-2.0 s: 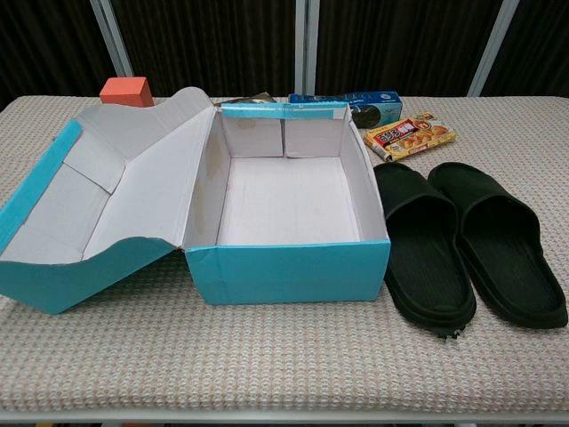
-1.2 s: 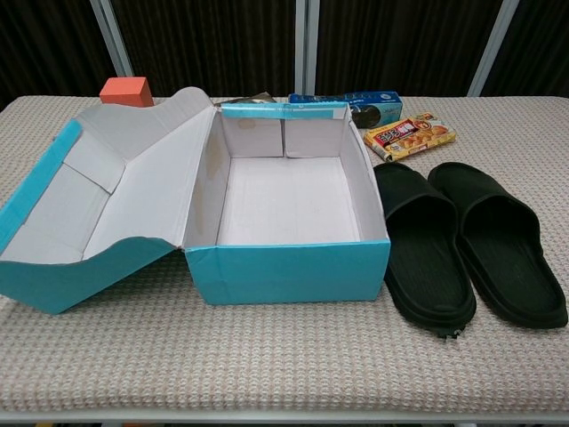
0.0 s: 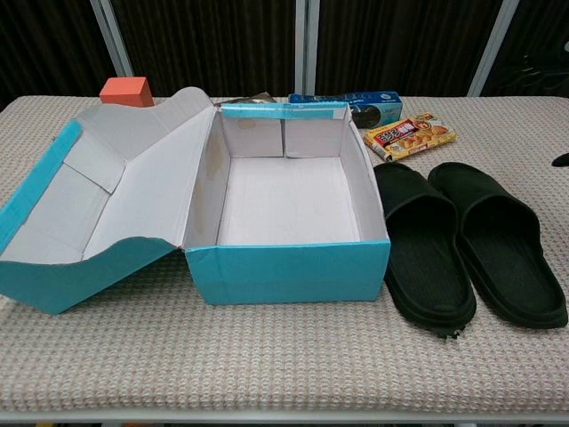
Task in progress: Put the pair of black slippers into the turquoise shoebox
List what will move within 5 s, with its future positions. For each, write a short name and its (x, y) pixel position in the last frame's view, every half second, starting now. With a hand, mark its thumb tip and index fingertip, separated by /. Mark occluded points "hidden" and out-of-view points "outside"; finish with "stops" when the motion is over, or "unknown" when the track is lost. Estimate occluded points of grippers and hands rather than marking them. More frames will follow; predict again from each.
black slipper: (424, 247) (424, 247) (424, 247) (424, 247) (424, 247) (430, 250) (438, 235) (465, 185) (453, 110) (366, 62) (285, 86)
black slipper: (500, 244) (500, 244) (500, 244) (500, 244) (500, 244) (503, 244) (507, 245) (513, 246) stops
five-fingered robot hand: (553, 164)/(491, 78) (455, 196)/(397, 130) (437, 212)/(386, 151) (432, 214)/(381, 159) (432, 214)/(382, 161) (433, 212)/(393, 167) (445, 196)/(405, 152) (487, 147)/(442, 97) (490, 68)/(445, 23) (395, 34)/(364, 1) (323, 71)/(294, 7)

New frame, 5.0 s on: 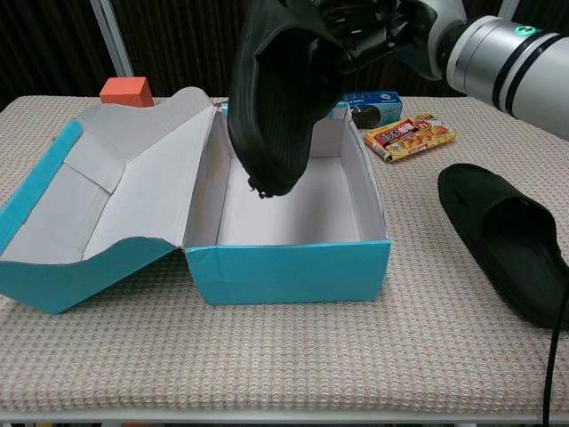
black slipper: (280, 87) (245, 133) (216, 151) (209, 158) (213, 163) (224, 166) (234, 176) (239, 188) (241, 192) stops
five-fingered robot hand: (318, 73)/(290, 7) (282, 116)/(266, 68) (254, 132)/(240, 87) (246, 147)/(234, 101) (252, 163)/(239, 110) (263, 170)/(246, 110) (271, 179)/(249, 119) (276, 188)/(251, 131) (278, 185)/(252, 123) (279, 175)/(252, 104) (331, 128)/(301, 58)

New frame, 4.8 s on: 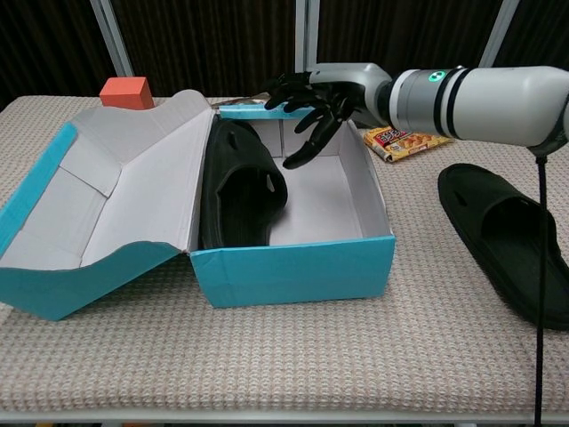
black slipper: (513, 246) (513, 246) (513, 246) (513, 246) (513, 246) (513, 246) (514, 247) (517, 245) (522, 230) (536, 164) (447, 111)
five-fingered robot hand: (284, 165)/(256, 90) (385, 85)/(353, 21) (505, 137)/(450, 71) (548, 168)/(479, 110) (534, 198)/(466, 140) (518, 214)/(450, 158) (512, 215)/(454, 168) (513, 210)/(463, 169) (521, 198)/(470, 152) (547, 126)/(496, 71) (472, 79)/(432, 27)

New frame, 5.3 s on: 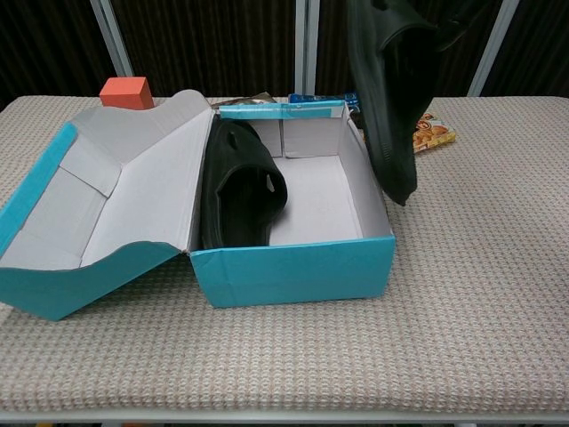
black slipper: (393, 80) (334, 121) (321, 164) (320, 180) (320, 191) (323, 195) stops
five-fingered robot hand: (427, 51)/(393, 0) (363, 90)/(326, 28) (345, 127)/(305, 76) (343, 150)/(305, 102) (343, 165)/(308, 123) (340, 171)/(303, 116) (339, 150)/(298, 83) (323, 147)/(280, 77) (304, 176)/(262, 107) (304, 181)/(264, 110) (345, 139)/(302, 62)

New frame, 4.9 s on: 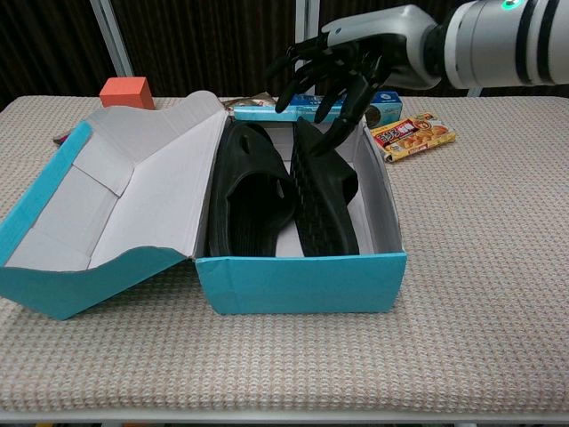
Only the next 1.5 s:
five-fingered robot hand: (312, 152)/(266, 76) (478, 85)/(446, 9) outside outside

